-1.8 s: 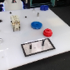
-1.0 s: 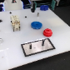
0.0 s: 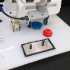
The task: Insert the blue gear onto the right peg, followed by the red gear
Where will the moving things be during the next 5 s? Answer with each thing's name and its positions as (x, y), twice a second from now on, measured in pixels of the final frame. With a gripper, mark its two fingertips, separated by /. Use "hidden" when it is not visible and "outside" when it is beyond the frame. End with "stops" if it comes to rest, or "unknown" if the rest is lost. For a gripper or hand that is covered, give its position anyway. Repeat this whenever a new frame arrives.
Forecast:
blue gear: (37, 25) (37, 25) (38, 25) (40, 22) (43, 21) (46, 23) (48, 30) (46, 35) (45, 39) (45, 40) (44, 41)
robot gripper: (30, 27)/(45, 24) (31, 27)/(44, 25) (32, 27)/(44, 25) (34, 24)/(46, 22) (36, 23)/(49, 21) (39, 25)/(53, 23) (39, 34)/(55, 31) (38, 38)/(54, 35) (38, 42)/(53, 39) (37, 43)/(53, 40) (36, 44)/(52, 41)

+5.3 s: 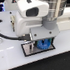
red gear: hidden hidden hidden (48, 33) (48, 33) (48, 33) (48, 33) (48, 33) (49, 33) (50, 32) (53, 29)
robot gripper: (36, 46)/(51, 43) (36, 47)/(51, 44) (35, 43)/(54, 39) (35, 38)/(56, 34) (37, 33)/(57, 29) (39, 32)/(57, 29) (39, 35)/(57, 32) (39, 35)/(57, 32) (42, 35)/(55, 33) (45, 34)/(55, 32) (47, 32)/(58, 29)

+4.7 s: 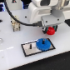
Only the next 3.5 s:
red gear: (51, 31) (54, 28) (52, 31) (49, 36) (46, 39) (45, 38) (44, 40) (44, 42)
robot gripper: (45, 33)/(56, 31) (48, 30)/(59, 28) (46, 34)/(58, 32) (43, 38)/(55, 36) (40, 41)/(52, 39) (39, 41)/(52, 38) (38, 42)/(50, 40) (38, 44)/(50, 42)

